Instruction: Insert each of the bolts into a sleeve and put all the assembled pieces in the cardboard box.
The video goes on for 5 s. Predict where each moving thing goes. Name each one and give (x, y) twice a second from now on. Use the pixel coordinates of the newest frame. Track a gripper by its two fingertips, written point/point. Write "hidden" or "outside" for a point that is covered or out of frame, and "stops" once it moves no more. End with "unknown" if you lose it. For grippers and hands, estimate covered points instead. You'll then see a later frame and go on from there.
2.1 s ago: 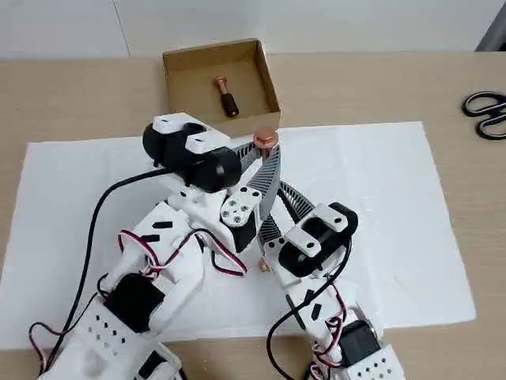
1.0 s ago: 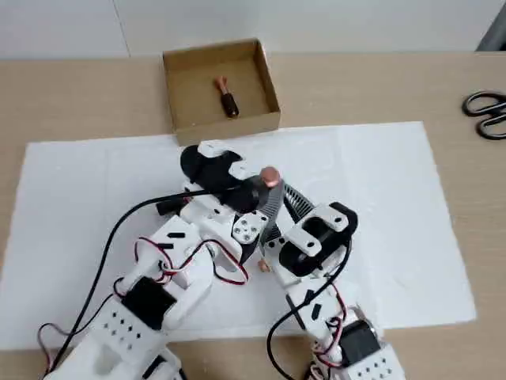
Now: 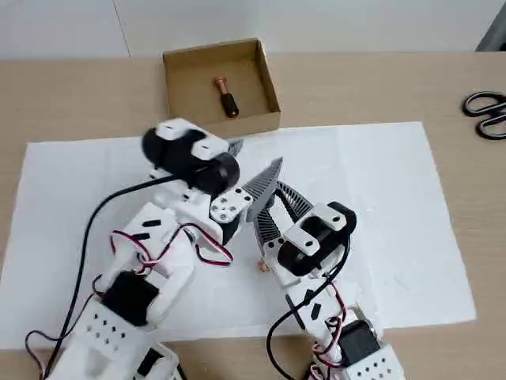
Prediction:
copper bolt: hidden hidden (276, 211) (294, 203) (312, 196) (319, 179) (311, 149) (303, 119) (267, 78) (253, 67) hidden
black sleeve: hidden hidden (276, 211) (294, 204) (312, 197) (319, 181) (312, 152) (304, 122) hidden hidden hidden
left gripper: (242, 140)/(282, 158) (201, 150)/(226, 157) (161, 160)/(170, 157) (157, 179)/(167, 177) (154, 198)/(163, 197) (152, 210)/(161, 209) stops
right gripper: (255, 188)/(275, 180) (260, 196)/(280, 188) (265, 203)/(285, 196) (282, 196)/(303, 189) (300, 188)/(322, 182) (308, 173)/(329, 168) (300, 147)/(321, 141) (293, 121)/(312, 115) (260, 84)/(277, 79) (247, 75)/(263, 71) (243, 89)/(259, 84)

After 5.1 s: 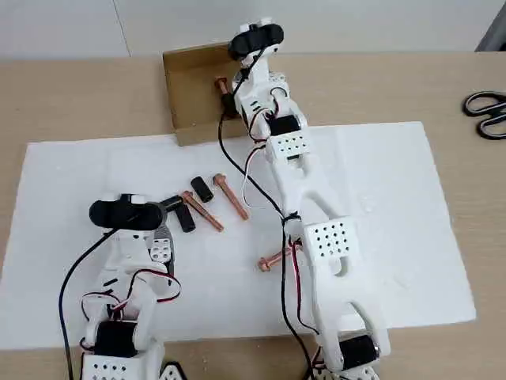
left gripper: (152, 210)/(161, 209) (152, 210)/(161, 209) (152, 210)/(161, 209) (152, 210)/(161, 209) (152, 210)/(161, 209) (152, 210)/(161, 209) (135, 216)/(144, 214) (107, 226)/(116, 224) (94, 230)/(104, 228) stops
right gripper: (243, 92)/(259, 87) (243, 98)/(260, 93) (243, 100)/(263, 95) (243, 101)/(267, 96) (243, 107)/(267, 101) (236, 119)/(260, 112) (218, 140)/(242, 132) (193, 168)/(218, 157) (186, 186)/(210, 173) (191, 195)/(213, 182) (193, 197)/(211, 185)

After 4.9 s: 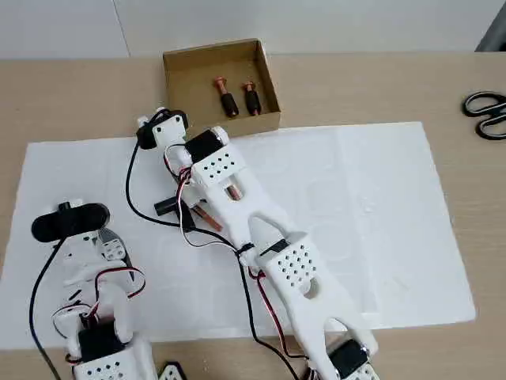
black sleeve: (201, 191) (202, 189) (207, 178) (220, 181) hidden hidden (289, 173) hidden (320, 197) (317, 197) (315, 197)
left gripper: (94, 230)/(104, 228) (94, 230)/(104, 228) (94, 230)/(104, 228) (94, 230)/(104, 228) (91, 229)/(101, 227) (97, 230)/(107, 228) (108, 231)/(118, 230) (112, 232)/(123, 230) (110, 229)/(120, 227) (104, 218)/(115, 215) (129, 204)/(141, 201)
right gripper: (192, 197)/(211, 184) (195, 194)/(210, 185) (199, 183)/(215, 174) (212, 185)/(228, 177) (232, 197)/(249, 188) (251, 196)/(270, 186) (270, 185)/(291, 177) (288, 198)/(311, 189) (303, 203)/(325, 196) (305, 197)/(328, 192) (303, 196)/(326, 192)

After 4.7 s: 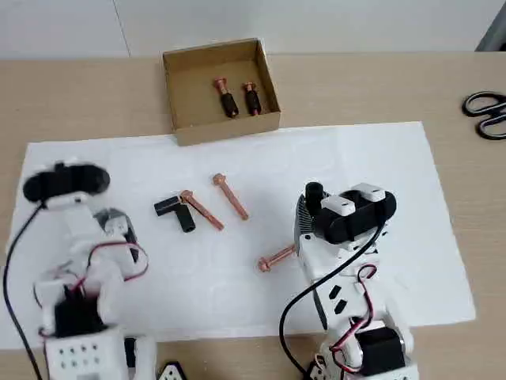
black sleeve: (315, 197) (315, 197) (315, 197) (315, 197) (315, 197) (315, 197) (319, 199) (322, 198) (322, 198) (324, 184) (318, 178)
copper bolt: (230, 196) (230, 196) (230, 196) (230, 196) (230, 196) (230, 196) (231, 196) (232, 192) (233, 171) (234, 155) (211, 151)
left gripper: (101, 212)/(112, 209) (147, 198)/(159, 196) (194, 184)/(206, 183) (198, 188)/(210, 196) (206, 184)/(218, 191) (209, 182)/(252, 174) (212, 188)/(250, 180) (218, 192)/(246, 185) (222, 168)/(240, 164) (225, 149)/(240, 146) (200, 138)/(216, 134)
right gripper: (303, 196)/(326, 192) (303, 196)/(326, 192) (303, 196)/(326, 192) (303, 196)/(326, 192) (303, 196)/(326, 192) (303, 196)/(326, 192) (307, 197)/(330, 193) (310, 196)/(332, 192) (310, 196)/(332, 192) (312, 181)/(334, 178) (305, 175)/(328, 170)

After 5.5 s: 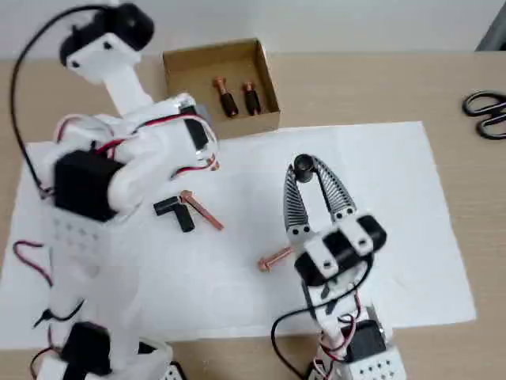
black sleeve: (304, 169) (281, 176) (280, 177) (279, 178) (278, 179) (278, 179) (279, 177) (281, 177) (281, 177) (281, 177) hidden
copper bolt: (199, 136) (173, 108) (228, 129) (233, 128) (237, 127) (243, 129) (252, 139) (266, 144) (271, 146) (276, 148) (279, 150)
left gripper: (187, 113)/(205, 108) (160, 95)/(182, 94) (217, 113)/(239, 113) (221, 114)/(243, 113) (224, 115)/(248, 113) (228, 119)/(253, 116) (239, 129)/(261, 130) (254, 132)/(276, 132) (259, 133)/(282, 133) (264, 133)/(287, 134) (269, 134)/(290, 136)
right gripper: (290, 165)/(313, 156) (267, 174)/(289, 162) (266, 175)/(288, 163) (266, 176)/(287, 164) (265, 177)/(286, 165) (264, 178)/(286, 166) (266, 176)/(287, 164) stops

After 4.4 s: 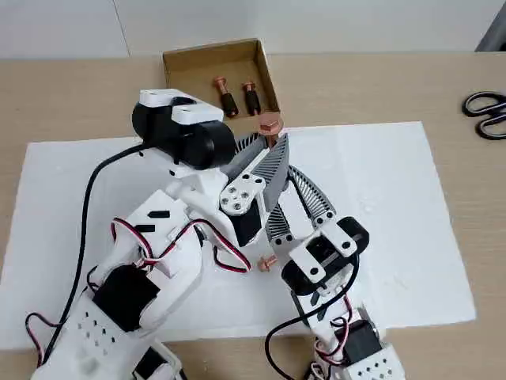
black sleeve: (281, 177) hidden hidden (279, 176) (280, 175) (282, 178) (283, 178) (283, 178) (283, 178) (285, 180) (290, 183)
copper bolt: (275, 148) (278, 150) (276, 163) (276, 171) (279, 171) (283, 175) (284, 178) (284, 178) (283, 178) (285, 179) (290, 182)
left gripper: (263, 133)/(286, 134) (268, 134)/(290, 136) (265, 147)/(288, 150) (265, 157)/(288, 160) (269, 158)/(292, 161) (270, 164)/(319, 191) (257, 163)/(298, 186) (235, 140)/(277, 158) (213, 116)/(256, 129) (194, 115)/(233, 124) (179, 148)/(207, 154)
right gripper: (268, 177)/(289, 165) (269, 177)/(290, 165) (268, 177)/(289, 165) (268, 176)/(290, 164) (270, 174)/(292, 162) (270, 176)/(293, 164) (270, 176)/(294, 164) (270, 175)/(294, 164) (270, 175)/(294, 163) (272, 176)/(295, 165) (277, 178)/(300, 169)

